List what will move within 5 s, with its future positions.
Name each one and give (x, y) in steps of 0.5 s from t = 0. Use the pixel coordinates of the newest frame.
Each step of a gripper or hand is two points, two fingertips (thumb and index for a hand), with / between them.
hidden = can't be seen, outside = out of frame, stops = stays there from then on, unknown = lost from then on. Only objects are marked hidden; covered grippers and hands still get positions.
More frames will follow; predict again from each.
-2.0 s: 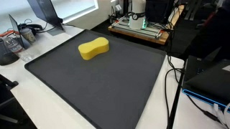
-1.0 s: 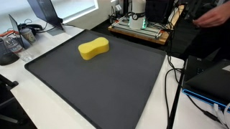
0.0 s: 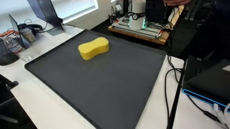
thin wooden stick: (165, 2) (164, 2) (162, 2) (159, 3) (129, 12) (110, 19) (106, 25) (101, 32) (96, 40) (92, 49) (76, 48)
human hand: (164, 0)/(166, 3) (163, 0)/(165, 3) (162, 0)/(164, 2) outside (208, 3)/(206, 8) (204, 3)/(203, 9) (208, 3)/(207, 10) (212, 3)/(211, 10) (210, 3)/(210, 12) (190, 3)/(186, 13) (207, 6)/(205, 14)
gripper: outside outside outside outside (125, 4)/(127, 4) (106, 9)/(108, 9) (106, 9)/(108, 10) (104, 22)/(105, 23) (95, 33)/(96, 35) (93, 44)/(94, 45) (74, 43)/(75, 45)

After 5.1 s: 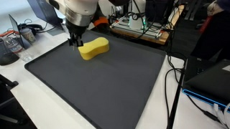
thin wooden stick: (74, 47) (71, 43) (68, 39) (68, 36) (61, 32) (56, 21) (63, 9) (68, 4) (69, 2) hidden hidden
human hand: (210, 6)/(208, 14) (209, 6)/(207, 14) (208, 6)/(206, 13) (208, 6)/(206, 13) (208, 6)/(207, 13) (208, 5)/(207, 12) (208, 4)/(206, 10) (208, 4)/(206, 9) (210, 4)/(208, 9) stops
gripper: (72, 42)/(73, 44) (71, 41)/(72, 43) (64, 35)/(64, 37) (63, 31)/(63, 33) (54, 27)/(54, 28) (48, 13)/(48, 15) (57, 3)/(57, 3) outside outside outside outside

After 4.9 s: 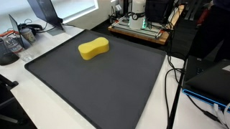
thin wooden stick: hidden hidden hidden hidden hidden (76, 6) (82, 11) (90, 19) (94, 25) (89, 28) (83, 30)
human hand: (211, 3)/(209, 8) (211, 3)/(209, 8) (212, 3)/(210, 8) (211, 3)/(210, 9) (212, 3)/(211, 10) (217, 3)/(215, 9) (221, 3)/(220, 9) (222, 3)/(220, 9) (219, 4)/(217, 9) stops
gripper: outside outside outside outside outside outside (81, 5)/(82, 5) (85, 10)/(86, 10) (92, 18)/(93, 18) (84, 21)/(84, 21) (80, 26)/(80, 26)

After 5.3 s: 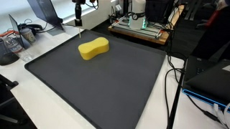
thin wooden stick: (79, 32) (81, 26) (82, 20) (85, 16) (92, 17) (100, 17) (101, 18) (101, 19) (101, 19) (101, 19) (97, 20)
gripper: (79, 25)/(78, 25) (74, 18)/(74, 17) (79, 14)/(79, 13) (82, 10)/(81, 9) (91, 13)/(91, 12) (98, 11)/(99, 10) (101, 14)/(102, 13) (98, 14)/(99, 13) (99, 14)/(100, 13) (101, 12)/(103, 12) (95, 13)/(96, 13)

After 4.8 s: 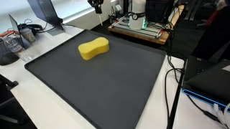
thin wooden stick: (101, 19) (92, 21) (93, 27) (102, 32) (103, 35) (105, 37) (107, 38) (109, 38) (110, 38) hidden hidden
human hand: (219, 4)/(217, 10) (219, 4)/(217, 10) (218, 4)/(217, 10) (218, 5)/(216, 11) (218, 5)/(216, 11) (217, 5)/(215, 11) (216, 5)/(214, 11) (215, 5)/(214, 12) (214, 5)/(212, 12) (211, 6)/(210, 13) (209, 6)/(207, 13)
gripper: (98, 13)/(100, 12) (91, 14)/(92, 14) (93, 19)/(95, 20) (102, 23)/(104, 24) (107, 30)/(109, 31) (109, 32)/(110, 33) (115, 33)/(117, 34) (115, 35)/(116, 36) (112, 38)/(114, 39) (99, 42)/(101, 43) (86, 37)/(88, 38)

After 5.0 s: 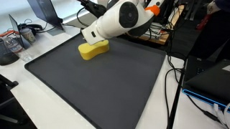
gripper: (86, 37)/(88, 38) (84, 30)/(86, 30) (84, 30)/(86, 30) (84, 27)/(86, 27) (85, 27)/(87, 27) (79, 31)/(81, 32) (78, 31)/(80, 31) (78, 31)/(80, 31) (78, 31)/(80, 31) (77, 34)/(79, 34) (81, 36)/(83, 36)

